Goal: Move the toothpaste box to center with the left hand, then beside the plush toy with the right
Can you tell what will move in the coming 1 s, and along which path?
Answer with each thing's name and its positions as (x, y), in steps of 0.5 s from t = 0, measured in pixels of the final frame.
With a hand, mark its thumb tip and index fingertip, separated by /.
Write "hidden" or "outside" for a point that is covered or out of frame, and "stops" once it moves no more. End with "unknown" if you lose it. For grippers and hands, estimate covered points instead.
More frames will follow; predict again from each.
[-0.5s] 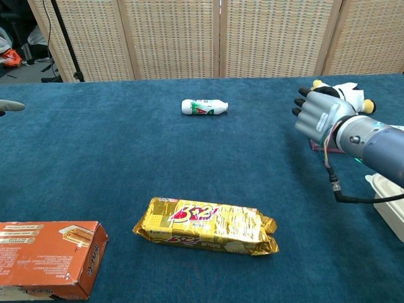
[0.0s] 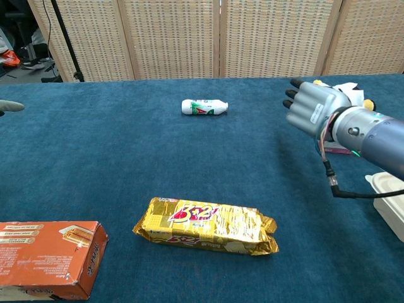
left robot hand: (22, 107)/(3, 114) (22, 112)/(1, 117) (21, 117)/(0, 122)
right robot hand: (315, 127)/(299, 117) (308, 110)/(291, 98) (371, 118)/(352, 101)

